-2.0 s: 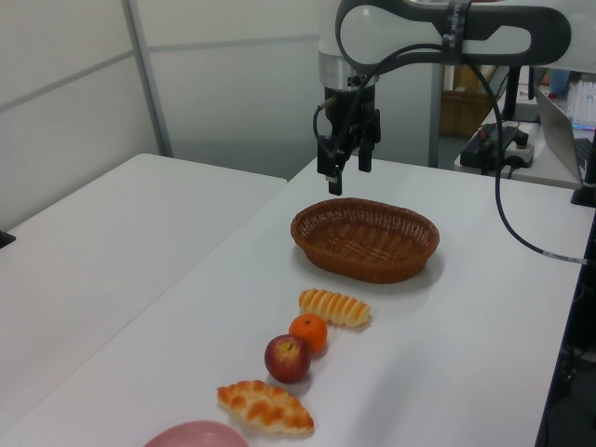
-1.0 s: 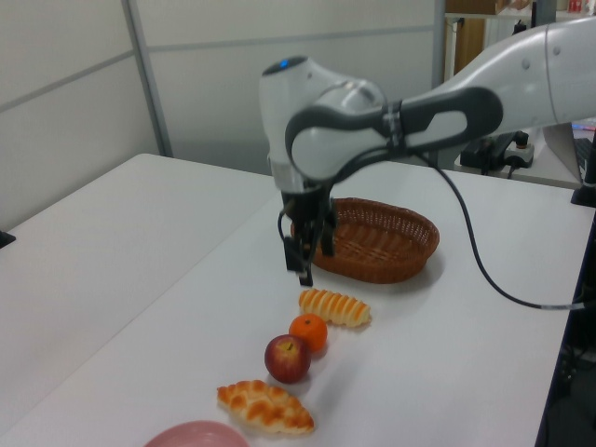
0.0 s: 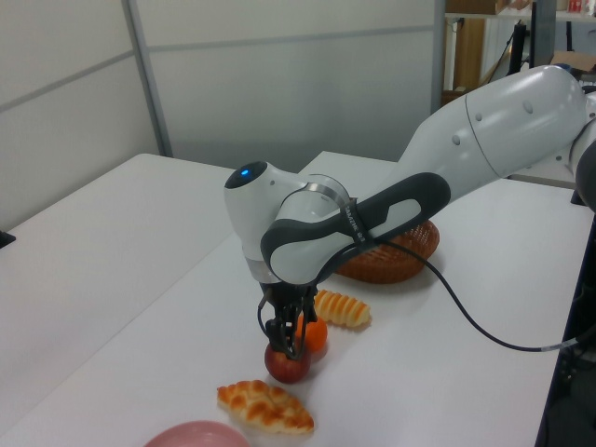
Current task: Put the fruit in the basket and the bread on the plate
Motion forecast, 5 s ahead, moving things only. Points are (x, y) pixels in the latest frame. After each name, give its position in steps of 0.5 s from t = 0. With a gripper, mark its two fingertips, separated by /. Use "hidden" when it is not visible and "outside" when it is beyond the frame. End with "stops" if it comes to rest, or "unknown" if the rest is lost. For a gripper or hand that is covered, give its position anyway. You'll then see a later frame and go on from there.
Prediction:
red apple: (288, 359) (287, 356) (288, 357) (287, 356) (301, 250) (359, 230) (377, 227) (371, 234) stops
gripper: (311, 323)/(294, 358) (306, 332)/(289, 369) (306, 338)/(289, 376) (305, 343)/(289, 377) (324, 242)/(299, 266) (405, 199)/(385, 217) (394, 218)/(374, 237) (375, 214)/(353, 236) (348, 265)/(329, 292) (343, 291)/(325, 319) (343, 300)/(329, 320)

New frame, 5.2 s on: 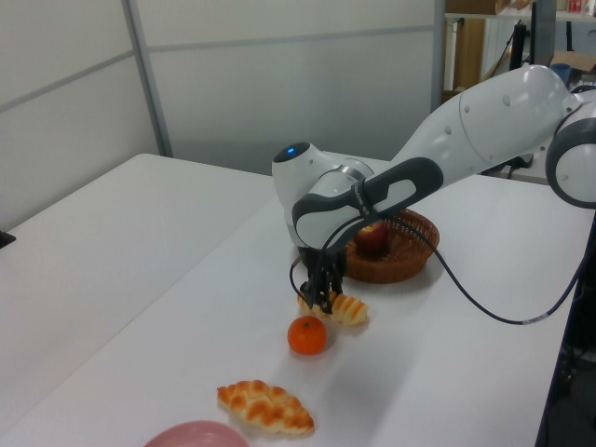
ridged bread roll: (332, 306) (294, 317) (250, 355) (220, 406) (213, 432) (209, 444) stops
orange: (306, 335) (306, 335) (306, 335) (306, 335) hidden (306, 335) (306, 335) (310, 333) (312, 321) (322, 287) (365, 240)
gripper: (339, 298)/(329, 312) (311, 272)/(306, 278) (256, 357)/(251, 366) (220, 410)/(217, 417) (220, 414)/(208, 441) (239, 358)/(214, 400) (295, 300)/(269, 335) (319, 316)/(296, 351) (334, 314)/(316, 343) (325, 281)/(304, 307) (388, 227)/(367, 248)

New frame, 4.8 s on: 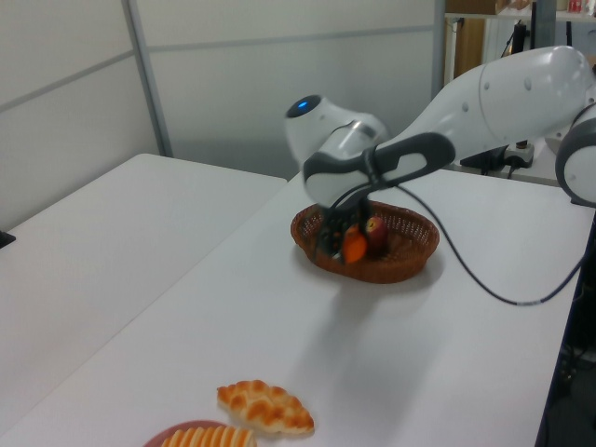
orange: (349, 246) (395, 228) (395, 244) (395, 250) hidden hidden hidden hidden hidden (392, 250) (392, 250)
golden croissant: (265, 407) (265, 407) (265, 407) (265, 407) (265, 407) (265, 407) (265, 404) (255, 387) (219, 409) (181, 445) hidden
gripper: (363, 241)/(341, 263) (409, 222)/(389, 242) (386, 224)/(362, 248) (317, 284)/(297, 315) (293, 354)/(273, 395) (287, 380)/(268, 422) (283, 399)/(274, 419) (270, 374)/(266, 381) (239, 401)/(235, 410) outside (205, 431)/outside

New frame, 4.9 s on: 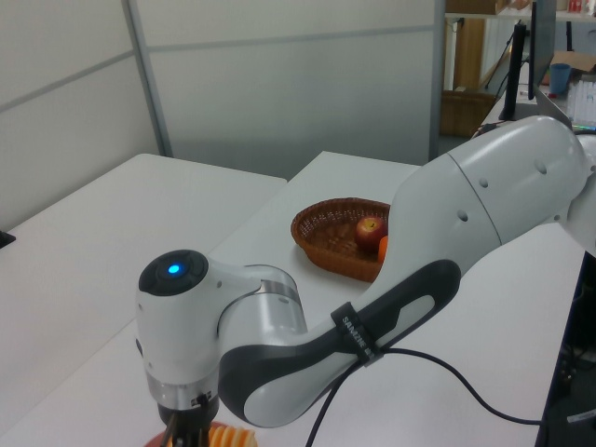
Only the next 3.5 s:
gripper: outside (261, 329)/(233, 374) (346, 224)/(313, 257) (373, 187)/(340, 210) (348, 194)/(318, 215) (344, 187)/(315, 207) (349, 182)/(320, 203) (360, 184)/(327, 203)

